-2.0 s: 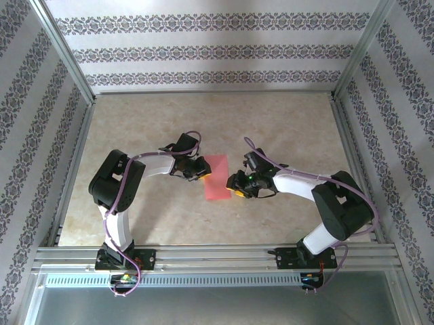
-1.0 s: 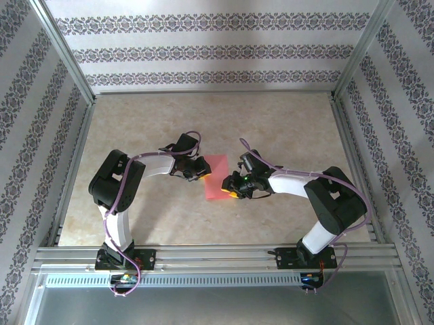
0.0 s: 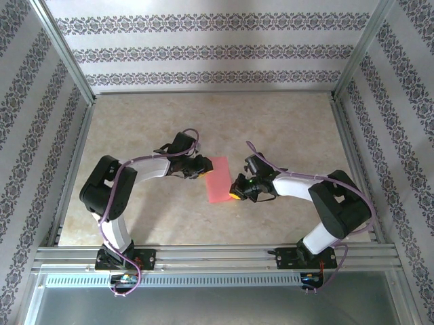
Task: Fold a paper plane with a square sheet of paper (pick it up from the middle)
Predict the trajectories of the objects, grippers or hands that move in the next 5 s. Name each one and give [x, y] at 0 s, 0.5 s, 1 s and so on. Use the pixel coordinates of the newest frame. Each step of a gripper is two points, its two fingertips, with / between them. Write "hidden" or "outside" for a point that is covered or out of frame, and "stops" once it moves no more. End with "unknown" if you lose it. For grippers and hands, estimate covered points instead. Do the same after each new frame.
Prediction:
robot's right gripper: [230, 194]/[231, 194] [232, 196]/[233, 196] [227, 187]/[227, 187] [219, 186]/[219, 186] [217, 184]/[218, 184] stops

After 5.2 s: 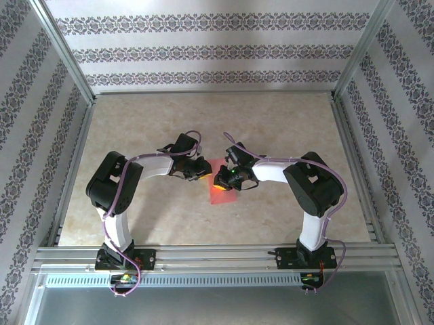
robot's left gripper: [208, 175]/[211, 173] [193, 170]/[196, 168] [198, 171]/[201, 169] [212, 182]/[213, 182] [210, 184]/[210, 183] [210, 183]/[210, 183] [210, 184]/[211, 184] [211, 184]/[211, 184] [217, 179]/[218, 179] [219, 195]/[220, 195] [217, 197]/[218, 197]
robot's right gripper: [215, 185]/[216, 186] [210, 182]/[217, 186] [211, 183]/[217, 186] [216, 186]/[216, 186] [216, 186]/[216, 186] [216, 184]/[216, 184] [222, 180]/[223, 181] [227, 185]/[228, 186] stops

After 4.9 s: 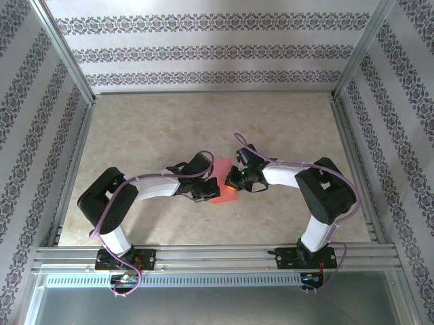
robot's right gripper: [228, 185]/[228, 185] [227, 185]/[228, 185] [227, 185]/[228, 185] [228, 181]/[229, 181] [220, 186]/[220, 186] [224, 187]/[224, 187] [241, 174]/[242, 174] [231, 180]/[231, 180] [227, 185]/[227, 185] stops

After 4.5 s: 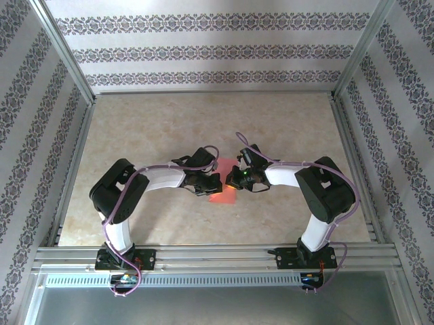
robot's left gripper: [220, 192]/[221, 192] [218, 193]/[219, 193] [205, 205]/[206, 205] [214, 193]/[214, 193] [214, 195]/[214, 195] [213, 194]/[215, 194] [219, 178]/[221, 178] [213, 182]/[214, 182] stops
robot's right gripper: [227, 184]/[227, 184] [227, 184]/[227, 184] [227, 184]/[227, 185] [227, 184]/[227, 184] [228, 183]/[228, 183] [242, 171]/[245, 173] [239, 176]/[244, 180] [234, 180]/[240, 185] [232, 181]/[237, 186] stops

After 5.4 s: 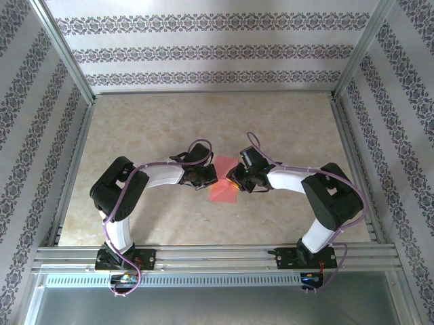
pink folded paper: [225, 179] [225, 179] [225, 179] [225, 179] [224, 179] [225, 177] [225, 160] [220, 152] [217, 151] [202, 148] [182, 153]
robot's left gripper: [214, 182]/[215, 182] [214, 182]/[215, 182] [214, 182]/[215, 182] [214, 182]/[215, 182] [214, 182]/[215, 182] [210, 178]/[214, 176] [201, 167]/[213, 156] [214, 164]/[221, 154] [217, 159]/[218, 156] [204, 159]/[205, 158] [174, 153]/[175, 153]
robot's right gripper: [229, 179]/[233, 183] [231, 180]/[235, 184] [230, 180]/[234, 184] [231, 179]/[234, 183] [227, 178]/[230, 181] [227, 178]/[228, 178] [231, 153]/[231, 154] [224, 147]/[224, 148] [225, 148]/[225, 149] [245, 146]/[249, 153] [263, 144]/[277, 152]

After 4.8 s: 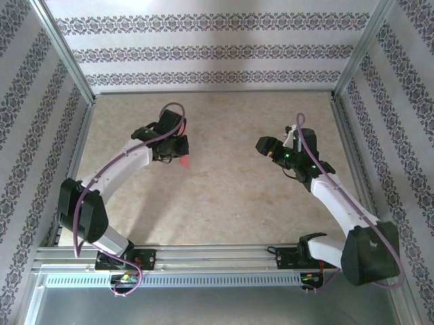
pink folded paper: [182, 144] [182, 166] [184, 167] [185, 166] [191, 168] [205, 173] [209, 175] stops
robot's left gripper: [182, 151]/[183, 150] [180, 164]/[181, 165] [188, 170]/[204, 173] [147, 173]/[168, 163] [137, 173]/[156, 160] [146, 172]/[163, 158] [163, 172]/[180, 160] [180, 183]/[192, 173] [192, 191]/[199, 185] [194, 193]/[199, 189] [196, 192]/[201, 189]
robot's right gripper: [257, 144]/[269, 152] [265, 146]/[280, 154] [260, 153]/[274, 161] [202, 167]/[213, 170] [176, 177]/[186, 178] [198, 188]/[207, 187] [207, 174]/[217, 174] [208, 178]/[216, 180] [210, 179]/[217, 183] [210, 179]/[217, 183] [213, 182]/[218, 183]

